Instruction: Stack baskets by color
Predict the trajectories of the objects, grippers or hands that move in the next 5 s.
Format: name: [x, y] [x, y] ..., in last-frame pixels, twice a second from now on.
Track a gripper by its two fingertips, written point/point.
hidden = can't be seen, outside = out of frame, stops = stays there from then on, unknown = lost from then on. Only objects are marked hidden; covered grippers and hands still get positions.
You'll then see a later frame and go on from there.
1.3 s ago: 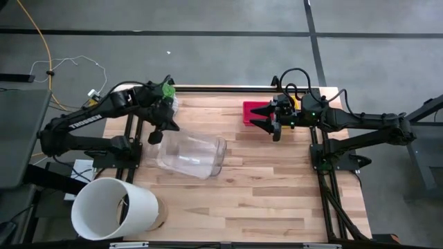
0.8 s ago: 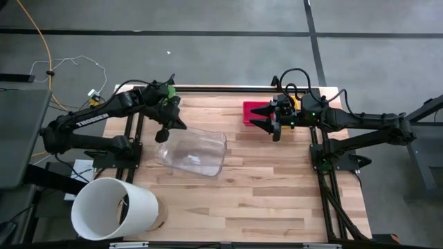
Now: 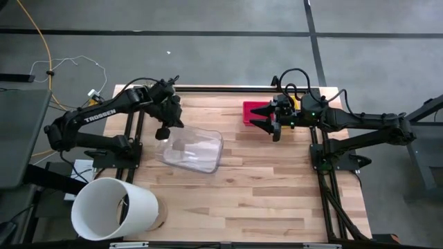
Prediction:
robot's left gripper: [183, 126]/[183, 126] [185, 122]/[185, 126] [190, 114]/[189, 123] [183, 114]/[182, 120] [180, 121]/[180, 121] [178, 120]/[178, 120] [179, 122]/[179, 122] [183, 136]/[183, 136] [176, 142]/[176, 142] [170, 143]/[170, 143] [174, 141]/[174, 141]
robot's right gripper: [250, 121]/[251, 112] [250, 120]/[251, 111] [250, 118]/[251, 111] [250, 118]/[251, 110] [250, 118]/[251, 110] [250, 118]/[251, 110] [253, 119]/[253, 112] [269, 126]/[269, 126] [271, 124]/[271, 124] [272, 121]/[272, 121] [279, 130]/[279, 130]

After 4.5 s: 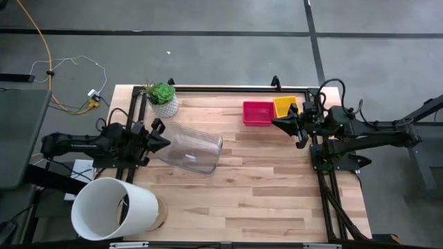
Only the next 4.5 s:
robot's right gripper: [272, 121]/[272, 121] [279, 130]/[279, 130] [282, 145]/[282, 145] [278, 149]/[278, 149] [273, 147]/[273, 147] stops

